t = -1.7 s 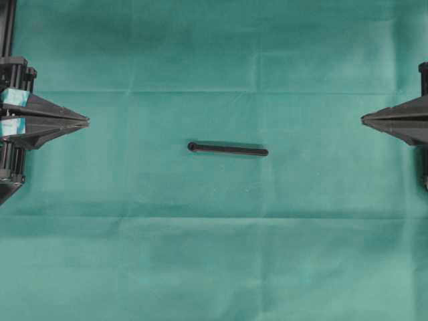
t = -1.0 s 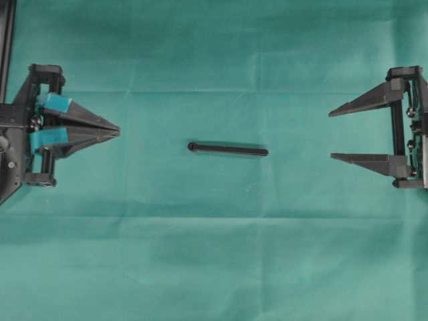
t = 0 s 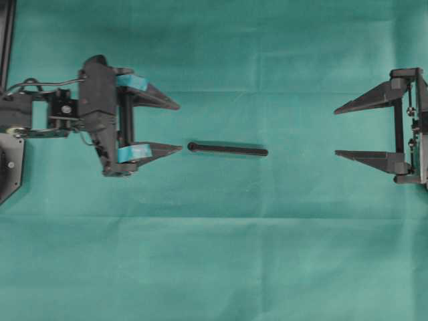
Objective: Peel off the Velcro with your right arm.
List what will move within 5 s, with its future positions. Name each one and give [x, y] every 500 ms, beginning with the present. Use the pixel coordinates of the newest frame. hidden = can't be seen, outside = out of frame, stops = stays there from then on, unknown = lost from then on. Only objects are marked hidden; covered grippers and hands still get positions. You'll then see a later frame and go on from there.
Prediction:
black Velcro strap: [227, 149] [227, 149] [227, 149] [227, 149] [227, 146] [228, 137] [229, 121] [228, 96] [227, 83] stops
robot's left gripper: [168, 127] [188, 130] [202, 138] [210, 146] [212, 143] [211, 140] [205, 125] [191, 104] [193, 99] stops
robot's right gripper: [349, 132] [352, 132] [352, 133] [351, 129] [350, 130] [349, 130] [350, 121] [348, 92] [306, 83] [286, 76] [282, 76]

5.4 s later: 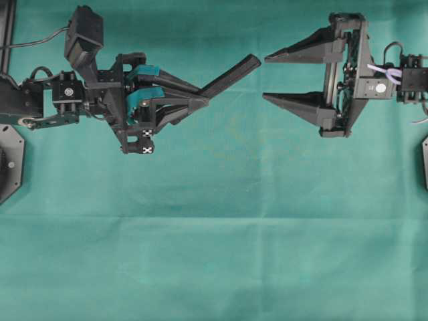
robot's right gripper: [282, 78] [278, 80] [278, 78] [276, 81] [274, 81] [275, 79] [278, 78] [269, 78] [269, 76] stops

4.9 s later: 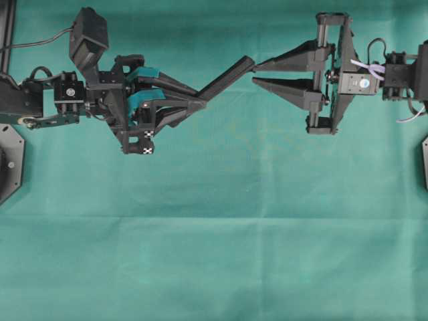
robot's right gripper: [271, 74] [270, 74] [266, 73] [258, 67] [259, 67] [260, 69] [285, 71] [276, 77] [273, 83] stops

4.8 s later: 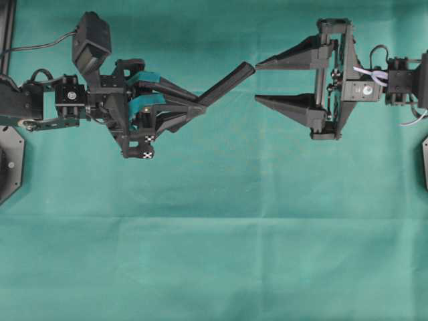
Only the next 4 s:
black Velcro strap: [223, 86] [223, 86] [223, 86] [221, 89] [222, 88] [224, 91] [227, 97] [227, 103] [227, 106]
robot's right gripper: [273, 82] [272, 80] [270, 81] [267, 80] [262, 83] [247, 104] [228, 118] [217, 133] [211, 140]

